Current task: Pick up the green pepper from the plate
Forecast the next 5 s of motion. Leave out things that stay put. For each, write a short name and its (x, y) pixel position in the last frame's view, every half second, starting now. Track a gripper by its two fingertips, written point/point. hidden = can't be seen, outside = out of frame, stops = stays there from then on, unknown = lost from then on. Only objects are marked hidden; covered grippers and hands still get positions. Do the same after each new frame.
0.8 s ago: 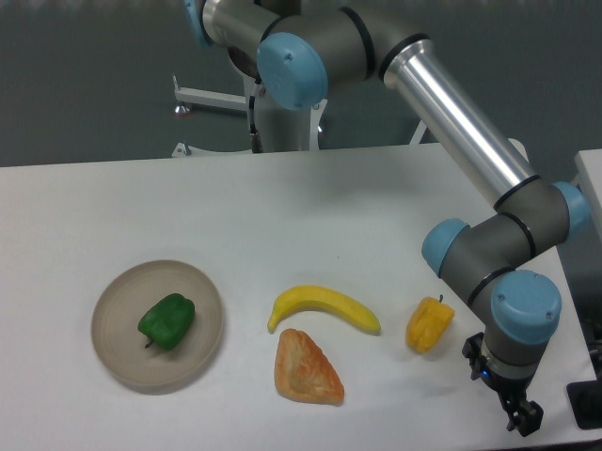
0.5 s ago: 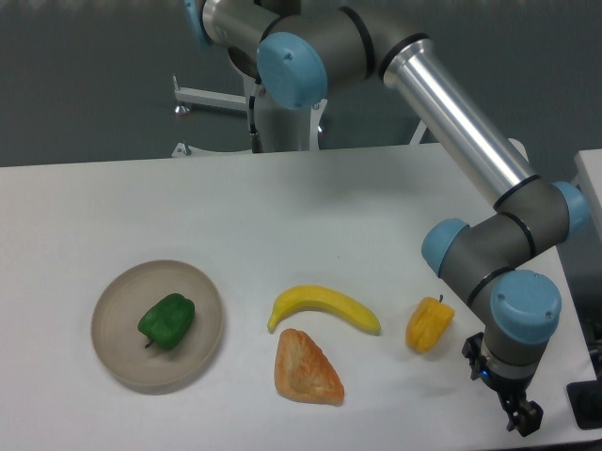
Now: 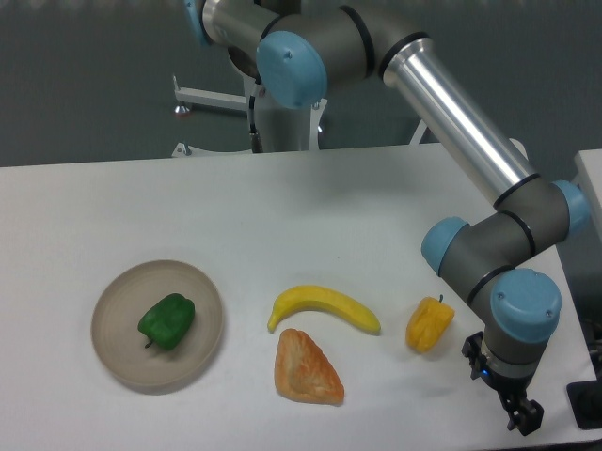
green bell pepper: (167, 321) (167, 321) (167, 321) (167, 321) (167, 321) (167, 321) (167, 321) (166, 321) (165, 321) (166, 321) (179, 322)
gripper: (516, 428)/(480, 379) (495, 398)/(454, 354) (425, 362)/(377, 329) (303, 338)/(253, 310) (228, 317)/(181, 293) (206, 318)/(161, 292) (196, 325)/(153, 299) (189, 324)/(147, 297) (188, 326)/(146, 300) (184, 327)/(152, 307) (178, 325)/(157, 311)

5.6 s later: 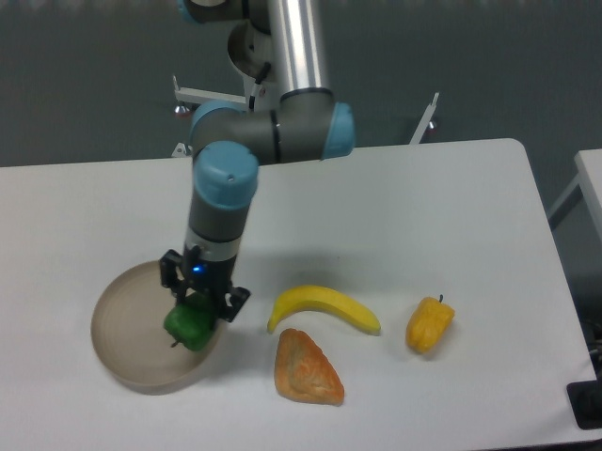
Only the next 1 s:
green bell pepper: (193, 322) (286, 313) (378, 305)
gripper: (208, 321)/(186, 309) (306, 324)/(283, 312) (411, 309)/(388, 297)

